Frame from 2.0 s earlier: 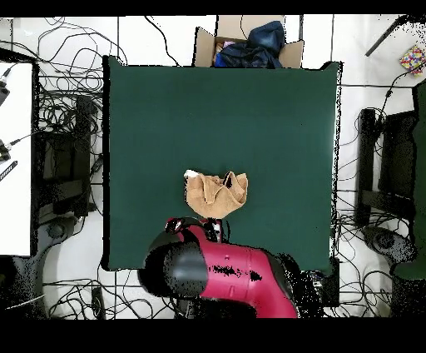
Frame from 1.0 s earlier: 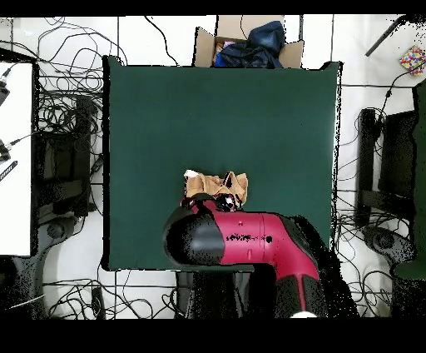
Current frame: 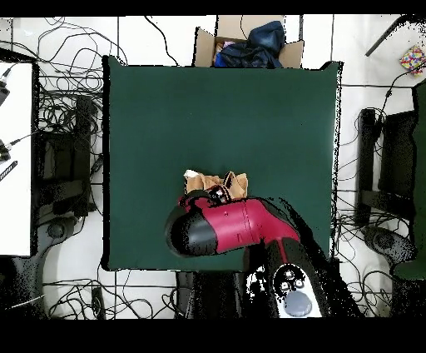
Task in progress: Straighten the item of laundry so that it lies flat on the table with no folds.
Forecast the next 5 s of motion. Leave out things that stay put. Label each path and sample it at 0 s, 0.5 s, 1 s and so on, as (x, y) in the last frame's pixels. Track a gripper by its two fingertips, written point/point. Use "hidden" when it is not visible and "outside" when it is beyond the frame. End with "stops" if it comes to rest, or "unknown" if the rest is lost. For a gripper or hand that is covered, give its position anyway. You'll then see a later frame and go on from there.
gripper: (202, 193)/(215, 188) (197, 200)/(209, 194) (196, 201)/(208, 196) (195, 202)/(207, 196) (196, 205)/(208, 199) (200, 206)/(212, 201) (202, 206)/(213, 201) (200, 207)/(211, 201) (196, 210)/(206, 204) (199, 211)/(209, 205) (202, 211)/(213, 205)

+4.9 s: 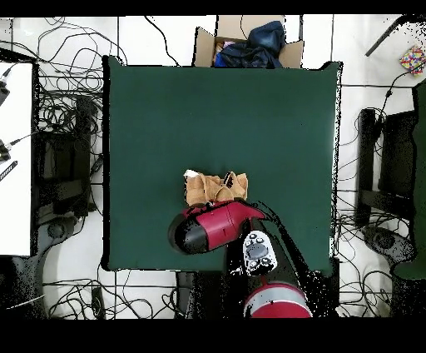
gripper: (202, 211)/(212, 205) (202, 212)/(213, 206) (203, 211)/(213, 205) (202, 209)/(211, 203) (206, 203)/(215, 197) (212, 201)/(222, 195) (218, 204)/(229, 198) (218, 202)/(229, 197) (215, 196)/(225, 192) (208, 191)/(219, 187) (200, 190)/(211, 186)

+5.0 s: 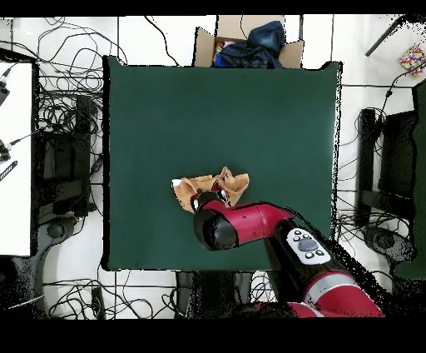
tan towel: (210, 192) (210, 193) (210, 194) (210, 196) (210, 199) (211, 200) (211, 203) (215, 203) (227, 199) (236, 190) (237, 173)
gripper: (202, 190)/(213, 186) (200, 190)/(211, 186) (199, 193)/(210, 189) (196, 197)/(208, 193) (195, 200)/(207, 197) (196, 203)/(207, 199) (201, 203)/(201, 203) (202, 206)/(202, 206) (210, 217)/(210, 217) (227, 220)/(227, 220) (238, 202)/(238, 202)

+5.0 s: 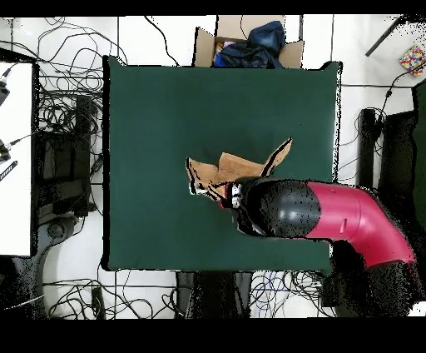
tan towel: (237, 173) (242, 139) (234, 135) (230, 127) (222, 117) (209, 103) (210, 75) (222, 75) (233, 85) (244, 95) (245, 100)
gripper: (241, 192)/(241, 192) (248, 160)/(248, 160) (255, 141)/(255, 141) (256, 129)/(256, 129) (241, 113)/(241, 113) (215, 98)/(215, 98) (215, 63)/(215, 63) (235, 61)/(235, 61) (236, 76)/(236, 76) (229, 102)/(229, 102) (221, 125)/(221, 125)

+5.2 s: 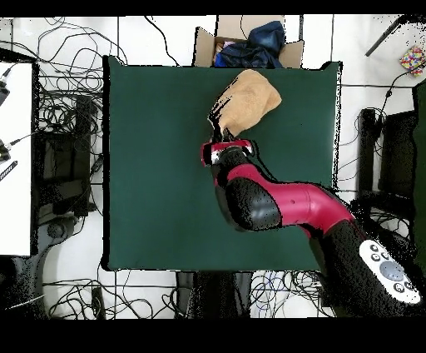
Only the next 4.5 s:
tan towel: (245, 102) (242, 106) (242, 111) (243, 120) (242, 131) (242, 147) (241, 161) (241, 169) (240, 172) (240, 169)
gripper: (218, 132)/(218, 132) (218, 145)/(218, 145) (236, 156)/(236, 156) (246, 172)/(246, 172) (249, 187)/(249, 187) (256, 207)/(256, 207) (254, 223)/(254, 223) (250, 230)/(250, 230) (235, 229)/(235, 229) (204, 202)/(204, 202)

